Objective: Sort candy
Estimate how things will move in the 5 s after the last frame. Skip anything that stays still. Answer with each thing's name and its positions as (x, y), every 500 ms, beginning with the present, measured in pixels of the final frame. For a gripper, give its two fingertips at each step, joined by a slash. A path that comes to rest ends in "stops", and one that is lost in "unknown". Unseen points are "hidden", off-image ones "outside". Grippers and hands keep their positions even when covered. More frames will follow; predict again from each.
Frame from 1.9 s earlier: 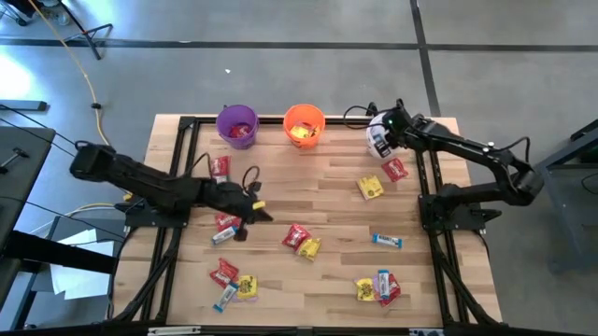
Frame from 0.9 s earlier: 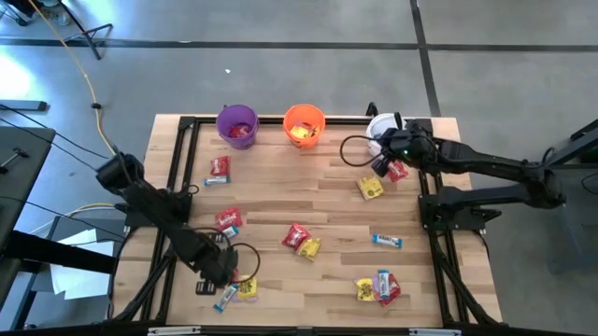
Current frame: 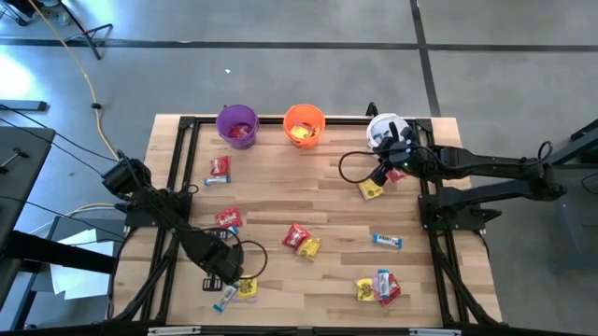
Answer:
blue and white candy bar: (217, 180) (217, 180) (217, 180) (217, 180) (217, 180) (217, 180) (217, 180) (217, 180) (222, 182) (229, 184) hidden
robot's left gripper: (221, 263)/(221, 264) (239, 243)/(239, 243) (261, 169)/(261, 169) (236, 122)/(236, 122) (234, 124)/(234, 124) (242, 131)/(245, 137) (229, 170)/(230, 177) (226, 174)/(227, 184) (227, 176)/(227, 182) (241, 177)/(241, 178) (251, 190)/(251, 190)
robot's right gripper: (374, 149)/(374, 149) (374, 150)/(374, 150) (374, 150)/(374, 150) (349, 156)/(349, 156) (340, 157)/(340, 157) (339, 158)/(339, 158) (339, 157)/(339, 157) (338, 162)/(338, 162) (337, 166)/(337, 166) (339, 167)/(339, 167) (337, 177)/(337, 177)

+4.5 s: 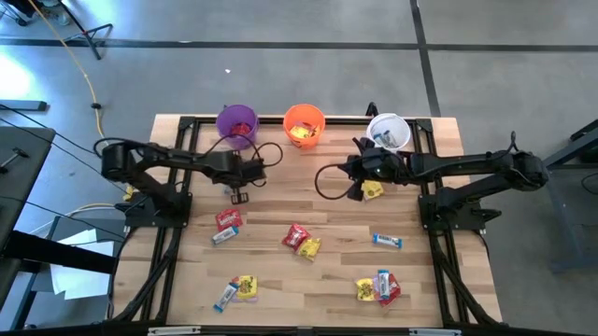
blue and white candy bar: (229, 184) hidden hidden hidden hidden (296, 193) (298, 192) (300, 193) (299, 195) (300, 192) (306, 189)
robot's left gripper: (241, 177)/(241, 178) (251, 190)/(251, 190) (251, 195)/(251, 203) (252, 196)/(251, 199) (289, 198)/(289, 198) (305, 194)/(305, 194) stops
robot's right gripper: (339, 167)/(339, 167) (337, 177)/(337, 177) (338, 178)/(338, 178) (338, 178)/(338, 178) (334, 186)/(334, 184) (328, 195)/(329, 182) (327, 197)/(327, 184) (307, 201)/(306, 188) (311, 201)/(310, 186) (308, 206)/(306, 187) (299, 202)/(298, 193)

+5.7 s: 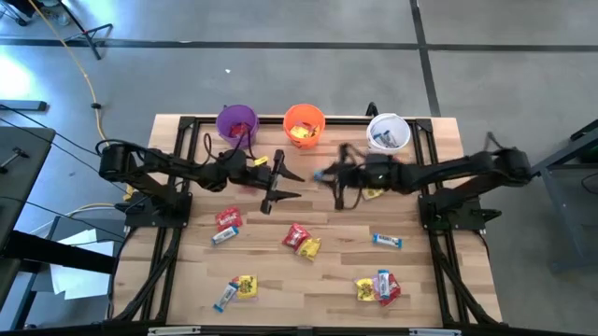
blue and white candy bar: (326, 175) hidden hidden hidden hidden (388, 136) stops
blue and white candy bar: (384, 284) (384, 284) (384, 284) (384, 284) (384, 284) (384, 284) (384, 281) (384, 276) (384, 271) stops
robot's left gripper: (304, 182)/(301, 195) (296, 189)/(293, 202) (296, 196)/(292, 208) (296, 196)/(292, 209) (295, 197)/(292, 209) (295, 197)/(292, 209) (295, 197)/(292, 209) (295, 198)/(291, 210) (289, 199)/(287, 207) (281, 195)/(280, 201) (281, 195)/(280, 201)
robot's right gripper: (311, 176)/(311, 173) (371, 119)/(372, 119) (382, 132)/(384, 131) (383, 132)/(393, 124) (379, 175)/(379, 175) (380, 239)/(382, 235) (363, 276)/(366, 264) (360, 287)/(363, 275) (358, 273)/(358, 271) (321, 196)/(321, 196) (307, 126)/(307, 126)

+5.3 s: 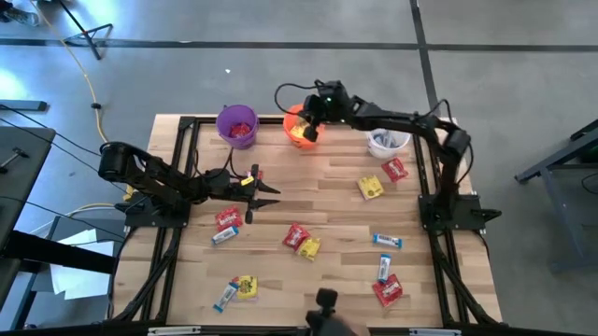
robot's left gripper: (281, 194)/(280, 201) (281, 195)/(280, 201) (280, 195)/(280, 202) (290, 214)/(289, 217) (291, 206)/(291, 209) stops
robot's right gripper: (299, 115)/(299, 114) (299, 117)/(301, 112) (324, 140)/(324, 139) (352, 191)/(352, 191) (376, 235)/(376, 235) (388, 264)/(396, 260) (384, 266)/(392, 262) (378, 268)/(387, 263) (372, 267)/(375, 266) (367, 214)/(368, 213) (376, 137)/(377, 137)

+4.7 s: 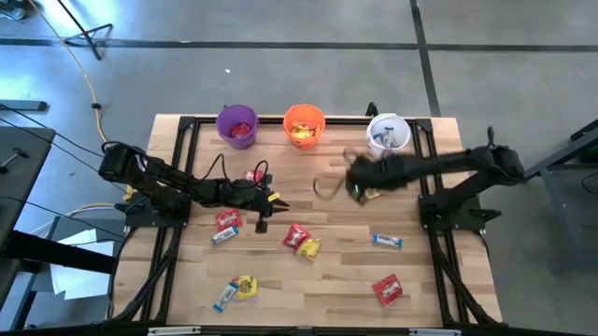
yellow candy packet: (247, 287) (247, 287) (247, 287) (247, 287) (247, 287) (247, 287) (247, 287) (248, 285) (262, 241) (279, 187) (296, 133)
robot's left gripper: (289, 207)/(289, 210) (289, 207)/(289, 210) (289, 207)/(289, 210) (288, 208)/(288, 210) (262, 224)/(262, 227) (241, 257)/(239, 263) (249, 269)/(245, 281) (256, 274)/(253, 281) (252, 265)/(252, 265) (281, 195)/(281, 195) (291, 129)/(291, 129)
robot's right gripper: (366, 175)/(366, 175) (383, 125)/(384, 125) (385, 126)/(388, 124) (380, 126)/(387, 121) (360, 154)/(360, 153) (355, 169)/(355, 169) stops

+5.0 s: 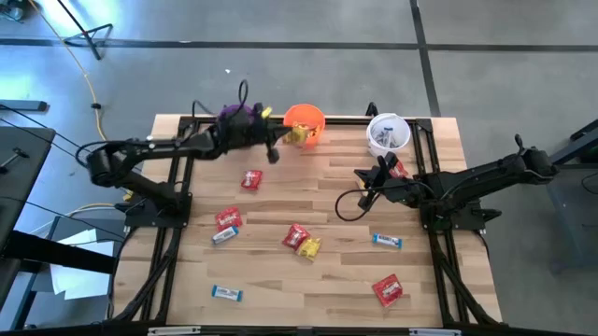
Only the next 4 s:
blue and white candy bar: (224, 235) (224, 235) (224, 235) (224, 235) (224, 235) hidden hidden (259, 230) (289, 195)
robot's left gripper: (291, 129)/(291, 129) (303, 107)/(303, 107) (304, 112)/(305, 116) (288, 144)/(289, 153) (245, 197)/(245, 204) (220, 221)/(223, 231) (220, 229)/(222, 240) (244, 236)/(244, 237) (293, 192)/(293, 192)
robot's right gripper: (355, 171)/(355, 171) (355, 171)/(355, 171) (355, 171)/(355, 171) (341, 176)/(341, 176) (339, 174)/(339, 174) (339, 174)/(339, 174) (339, 174)/(339, 174) (336, 185)/(336, 185) (325, 192)/(326, 185)

